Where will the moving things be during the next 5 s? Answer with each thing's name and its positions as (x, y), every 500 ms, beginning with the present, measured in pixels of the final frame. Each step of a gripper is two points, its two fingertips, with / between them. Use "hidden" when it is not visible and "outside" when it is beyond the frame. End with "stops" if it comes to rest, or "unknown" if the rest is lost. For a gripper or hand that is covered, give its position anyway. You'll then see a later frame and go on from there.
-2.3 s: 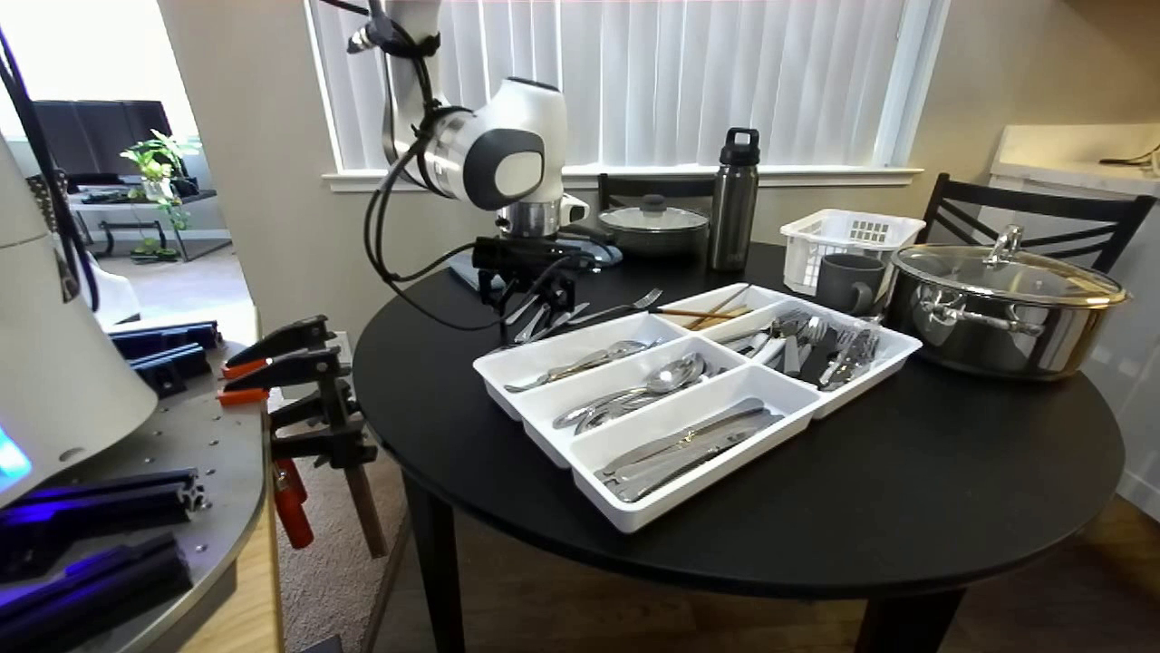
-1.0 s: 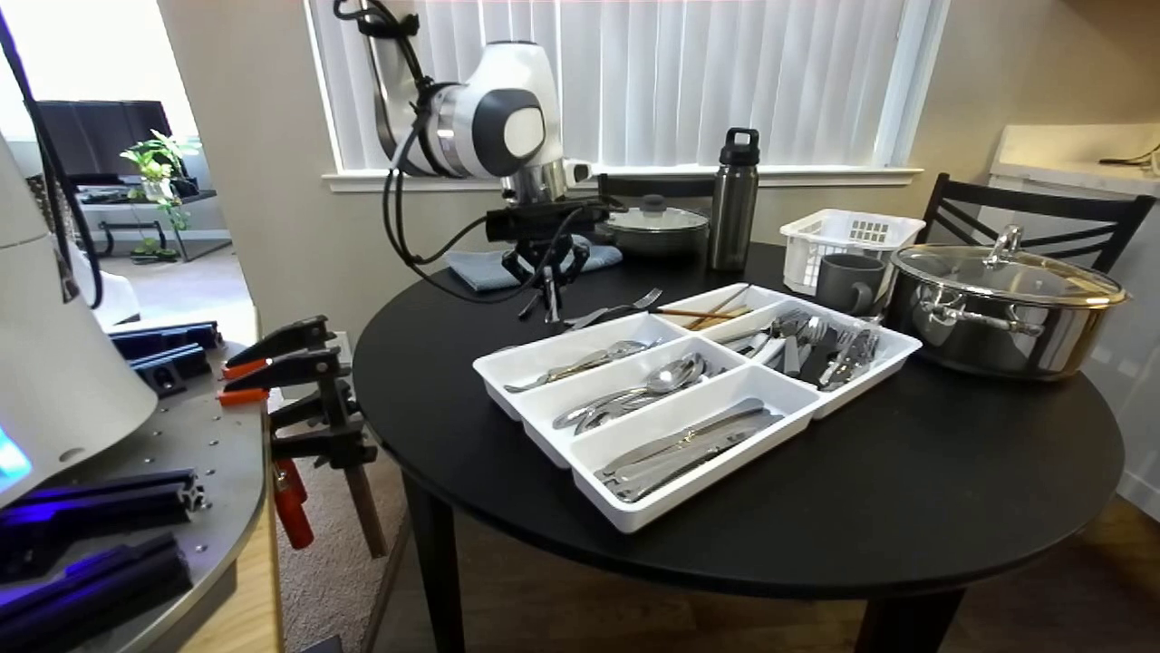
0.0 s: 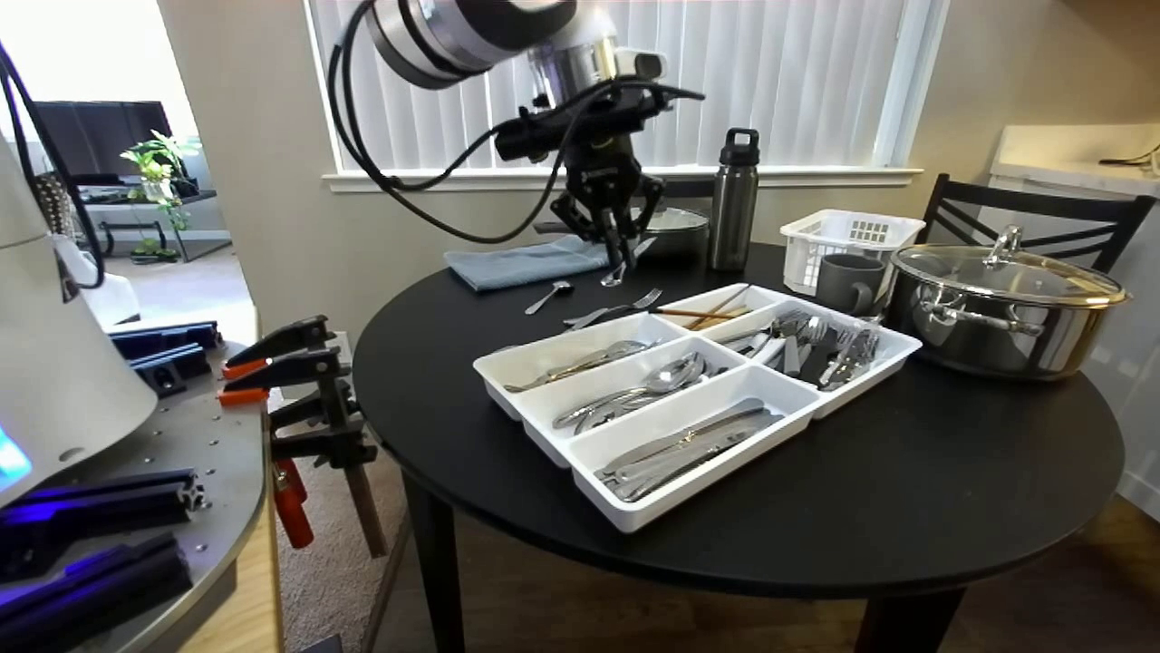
silver table knife: (625, 263) (640, 364) (635, 430) (672, 443) stops
gripper: (628, 268)/(619, 269) (638, 391)/(626, 389) (619, 439)/(609, 434) (683, 412)/(662, 406) (678, 299)/(633, 294) (562, 247)/(516, 236) (554, 276)/(505, 268) (565, 285)/(517, 285) (571, 287)/(525, 289) (569, 296)/(528, 297) (564, 300)/(542, 299)

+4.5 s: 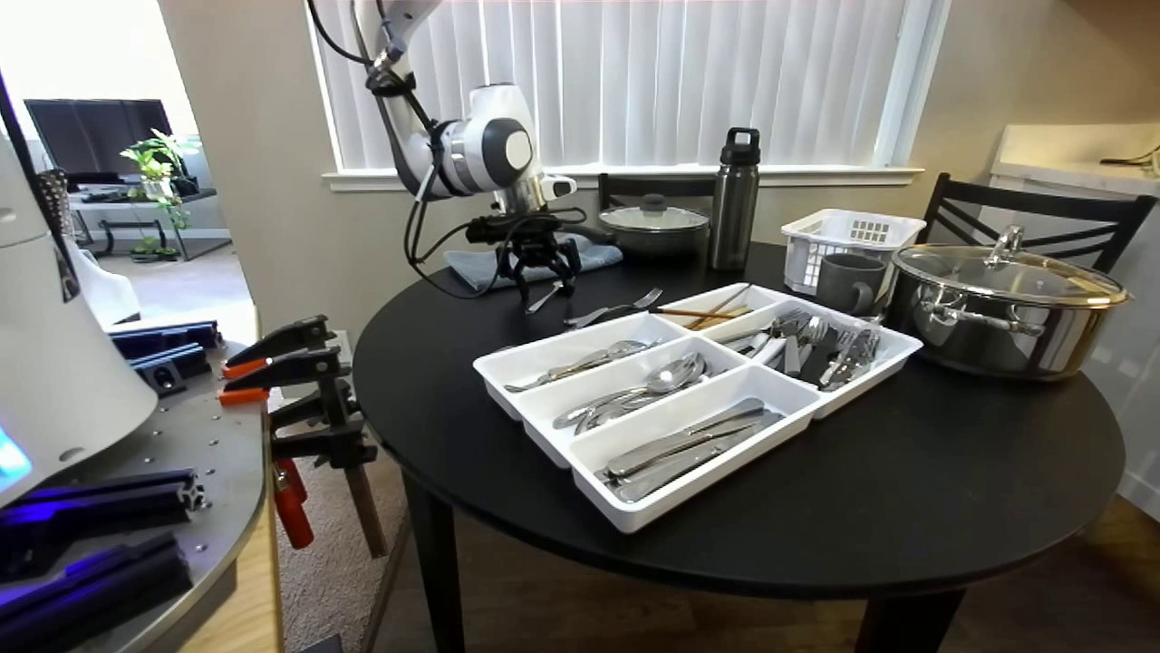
silver table knife: (680, 446) (680, 446) (680, 446) (680, 446) (680, 446) (680, 446) (680, 446) (680, 446) (680, 446) (678, 445) (651, 422)
small silver spoon: (549, 296) (549, 296) (562, 300) (575, 295) (595, 261) (595, 259) (579, 296) (553, 342) (598, 380) (615, 401) (602, 382)
gripper: (568, 297)/(528, 298) (564, 300)/(544, 299) (570, 304)/(566, 303) (586, 299)/(582, 298) (604, 266)/(600, 265) (611, 258)/(606, 257) (574, 323)/(569, 321) (561, 357)/(555, 354) (631, 395)/(625, 393) (627, 384)/(611, 377) (623, 270)/(584, 262)

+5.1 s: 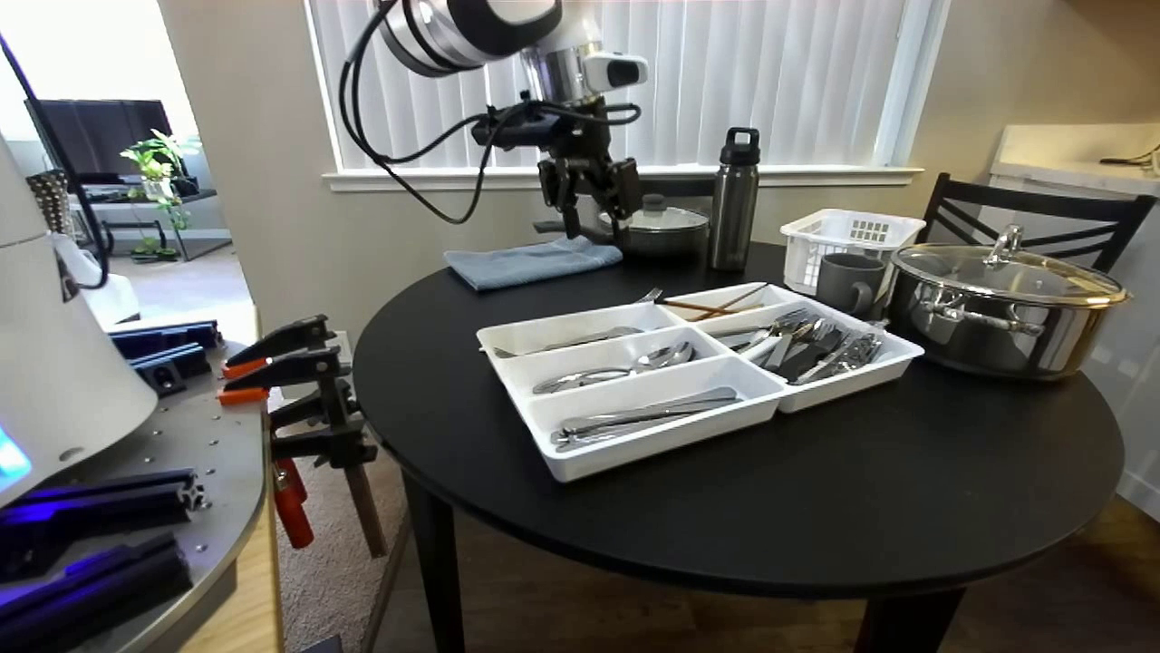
silver table knife: (643, 415) (643, 415) (643, 415) (643, 416) (645, 418) (660, 427) (670, 432) (680, 436) (689, 441) stops
small silver spoon: (598, 377) (598, 377) (598, 377) (598, 377) (599, 380) (608, 385) (614, 390) (620, 395) stops
gripper: (620, 246)/(576, 238) (565, 243)/(525, 223) (544, 300)/(506, 273) (547, 313)/(507, 286) (548, 318)/(506, 293) (554, 328)/(509, 304) (563, 340)/(518, 315) (563, 333)/(518, 309) (550, 347)/(508, 328) (548, 345)/(526, 337) (548, 336)/(546, 335)

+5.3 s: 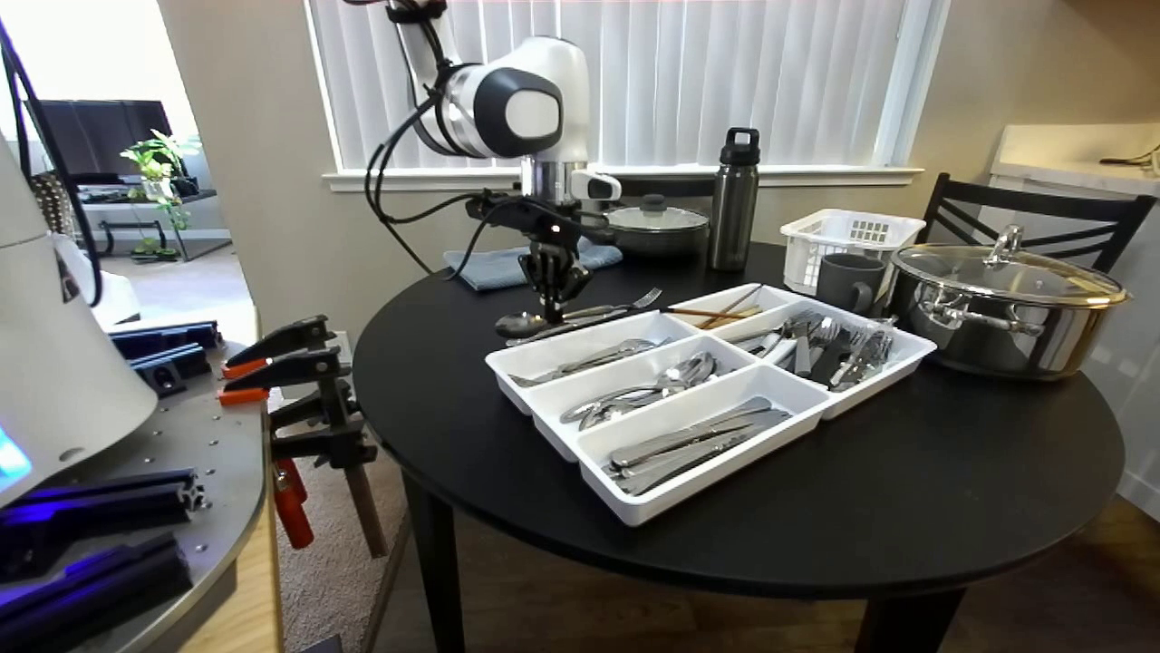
large silver spoon: (546, 319) (579, 269) (596, 272) (592, 337) (607, 373) (628, 392) stops
gripper: (555, 325)/(552, 324) (587, 253)/(585, 252) (616, 270)/(613, 270) (600, 350)/(596, 349) (628, 375)/(620, 374) (684, 311)/(643, 314) (592, 264)/(540, 256) (551, 291)/(502, 277) (565, 326)/(517, 314) (568, 341)/(524, 328) (569, 347)/(534, 335)

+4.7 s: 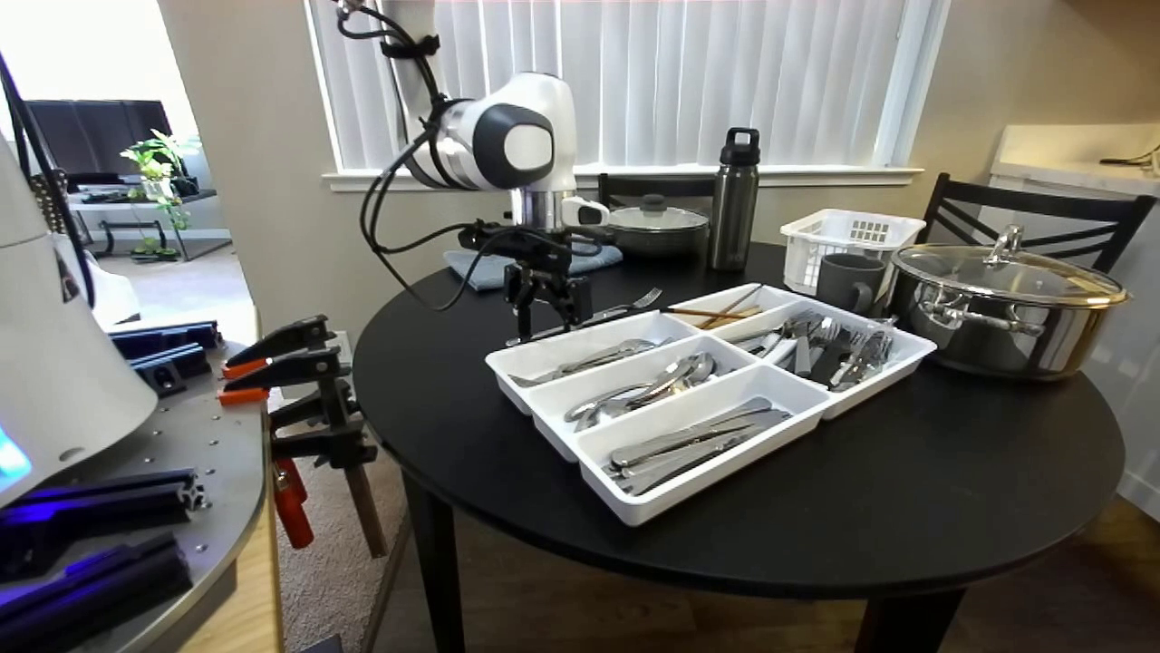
silver table knife: (564, 326) (564, 326) (569, 328) (592, 314) (621, 294) (651, 273) (647, 354) (614, 417) (652, 432) (696, 439) (700, 443)
silver fork: (618, 308) (618, 308) (594, 299) (583, 294) stops
gripper: (569, 347)/(527, 333) (569, 347)/(540, 337) (565, 344)/(556, 340) (576, 337)/(567, 334) (607, 255)/(597, 253) (649, 281)/(636, 280) (649, 390)/(634, 384) (608, 445)/(594, 437) (646, 437)/(631, 430) (655, 423)/(640, 417) (677, 324)/(663, 320)

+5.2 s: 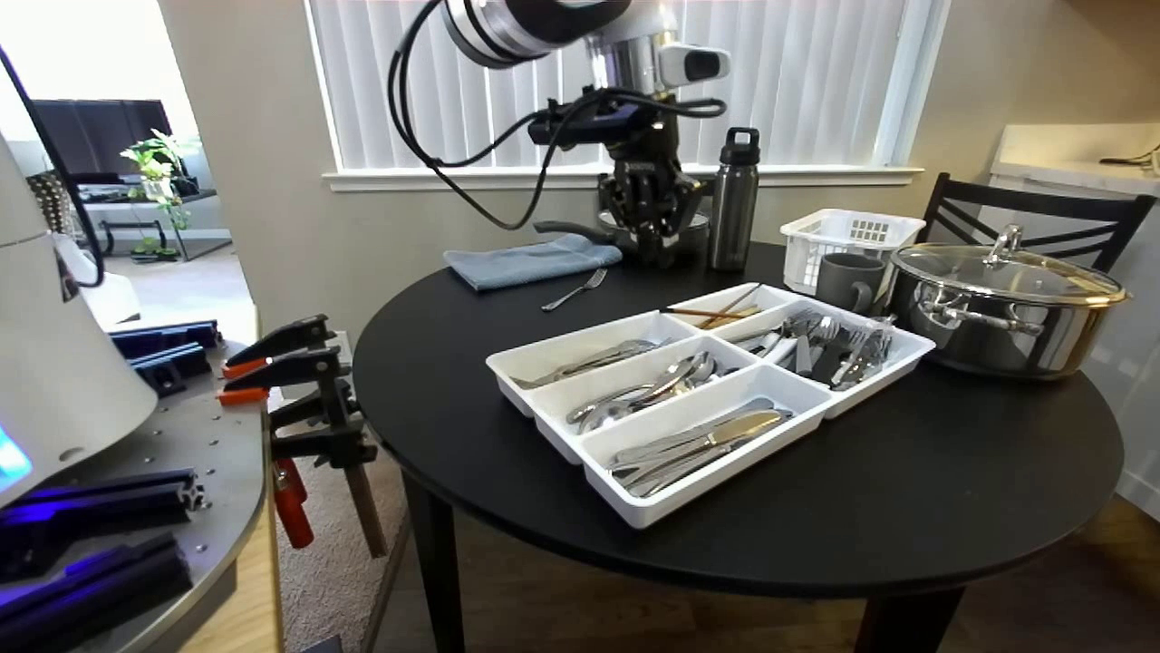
silver fork: (576, 290) (576, 290) (576, 290) (576, 290) (576, 290) (576, 290) (579, 290) (600, 275) (622, 233) (591, 253) (546, 303)
gripper: (665, 266)/(648, 263) (571, 231)/(535, 223) (611, 244)/(562, 248) (609, 266)/(566, 268) (605, 277)/(565, 275) (596, 289)/(569, 286) (586, 293)/(577, 292) (597, 288)/(595, 288) (636, 224)/(634, 223) (613, 237)/(611, 237) (544, 326)/(542, 325)

